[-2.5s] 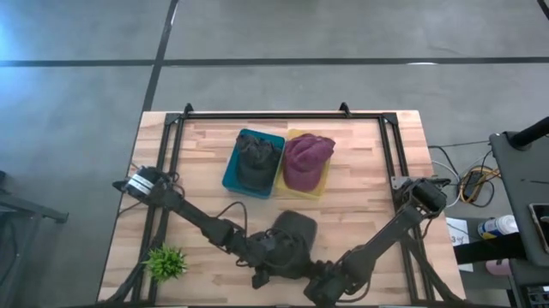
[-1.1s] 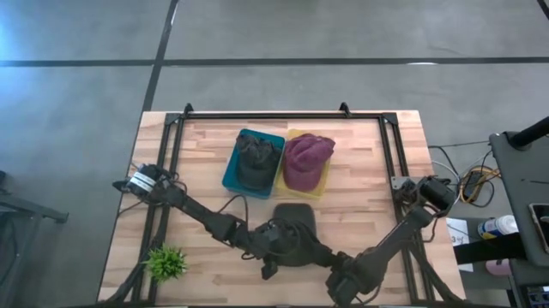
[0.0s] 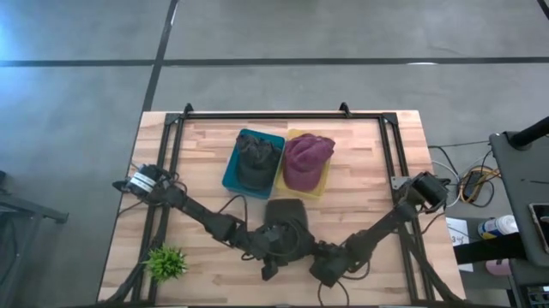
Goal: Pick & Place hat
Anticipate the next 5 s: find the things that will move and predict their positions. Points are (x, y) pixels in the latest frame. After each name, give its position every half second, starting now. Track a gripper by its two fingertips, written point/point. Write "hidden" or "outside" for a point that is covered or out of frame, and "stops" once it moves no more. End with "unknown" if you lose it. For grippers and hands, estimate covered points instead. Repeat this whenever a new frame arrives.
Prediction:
black cap: (287, 232) (281, 226) (271, 204) (259, 173) (255, 165) (253, 160) stops
robot's left gripper: (286, 256)/(288, 264) (279, 239)/(281, 249) (228, 161)/(231, 170) (215, 141)/(220, 151) (211, 127)/(216, 137) (216, 130)/(222, 140) (214, 132)/(221, 139) (226, 142)/(232, 146) (238, 147)/(244, 149) (251, 147)/(255, 150) (237, 150)/(242, 154)
robot's right gripper: (303, 249)/(298, 245) (295, 244)/(295, 243) (270, 179)/(270, 179) (243, 155)/(243, 155) (239, 146)/(239, 146) (260, 148)/(260, 148) (270, 151)/(271, 147) (280, 151)/(283, 140) (273, 154)/(276, 146) (271, 157)/(274, 149) (276, 147)/(278, 137)

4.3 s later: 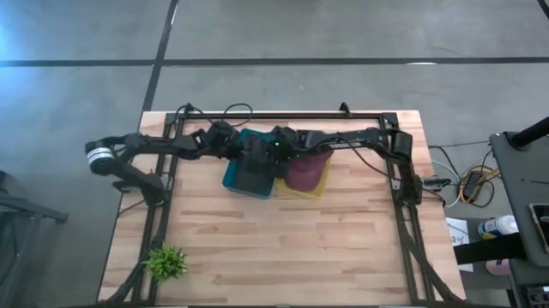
black cap: (255, 163) (256, 161) (256, 160) (256, 160) (266, 159) (273, 159) (272, 159) (273, 152) (272, 149) stops
teal plastic bin: (253, 164) (254, 164) (254, 164) (254, 165) (264, 163) (271, 163) (271, 163) (273, 152) (273, 150) stops
yellow plastic bin: (305, 164) (305, 164) (305, 164) (305, 163) (316, 153) (323, 151) (323, 151) (327, 145) (328, 143) (328, 143) (320, 144)
maroon cap: (306, 161) (306, 161) (306, 161) (307, 160) (317, 151) (323, 149) (323, 149) (328, 142) (329, 140) (327, 140) (318, 142)
robot's left gripper: (247, 151)/(252, 155) (242, 144)/(246, 149) (232, 163)/(236, 168) (223, 172)/(226, 179) (236, 177)/(240, 182) (238, 175)/(241, 181) (247, 203)/(250, 209) (275, 194)/(278, 201) (262, 188)/(265, 196) (229, 171)/(236, 174) (232, 148)/(239, 149)
robot's right gripper: (270, 158)/(273, 150) (276, 154)/(277, 144) (282, 161)/(283, 151) (307, 206)/(305, 196) (309, 196)/(310, 186) (321, 190)/(321, 181) (353, 179)/(359, 172) (348, 164)/(354, 157) (354, 157)/(360, 150) (358, 140)/(365, 142) (332, 136)/(337, 136)

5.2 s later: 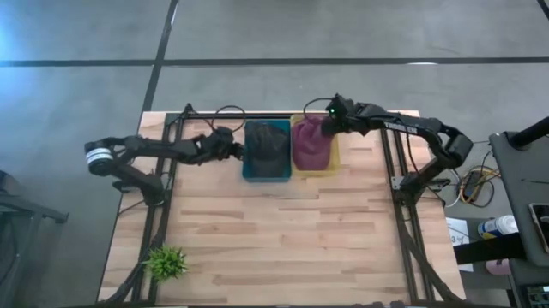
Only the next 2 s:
robot's left gripper: (236, 145)/(243, 147) (246, 142)/(252, 145) (235, 149)/(236, 156) (231, 165)/(230, 171) (223, 163)/(222, 168)
robot's right gripper: (338, 126)/(343, 126) (341, 116)/(346, 114) (349, 165)/(349, 160) (350, 181)/(350, 176) (358, 180)/(357, 176)

